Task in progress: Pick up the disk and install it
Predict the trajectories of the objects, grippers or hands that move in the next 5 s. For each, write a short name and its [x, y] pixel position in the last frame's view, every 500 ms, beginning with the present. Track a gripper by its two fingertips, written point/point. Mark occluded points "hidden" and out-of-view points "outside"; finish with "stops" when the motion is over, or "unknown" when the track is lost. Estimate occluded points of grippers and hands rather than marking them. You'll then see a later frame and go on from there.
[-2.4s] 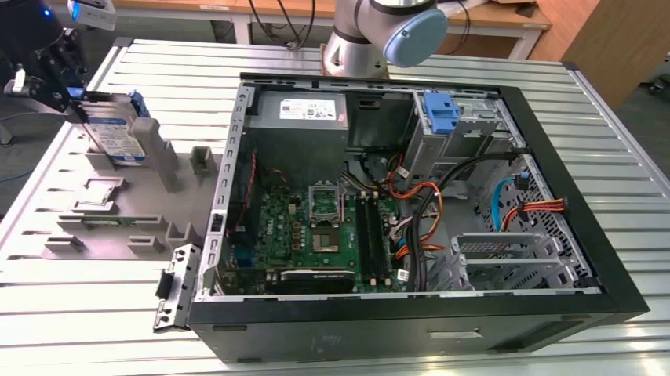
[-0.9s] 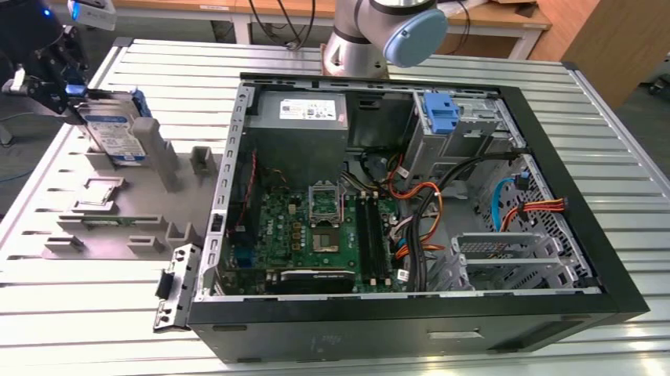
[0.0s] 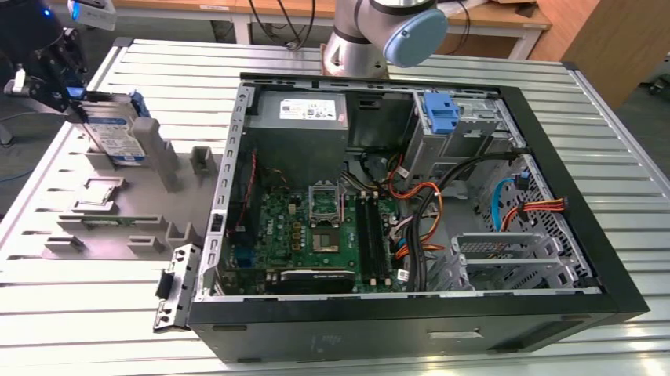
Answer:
hard disk in blue caddy: [119, 129] [119, 129] [119, 127] [117, 125] [116, 123] [115, 122] [114, 120] [113, 118] [112, 116] [111, 113] [110, 111]
gripper: [87, 113]/[79, 127] [87, 113]/[79, 127] [85, 111]/[78, 125] [84, 110]/[77, 123] [83, 108]/[75, 121] [81, 105]/[74, 119] [80, 103]/[72, 117] [79, 101]/[71, 115] [77, 99]/[69, 113] [76, 96]/[67, 110] [74, 93]/[65, 107]

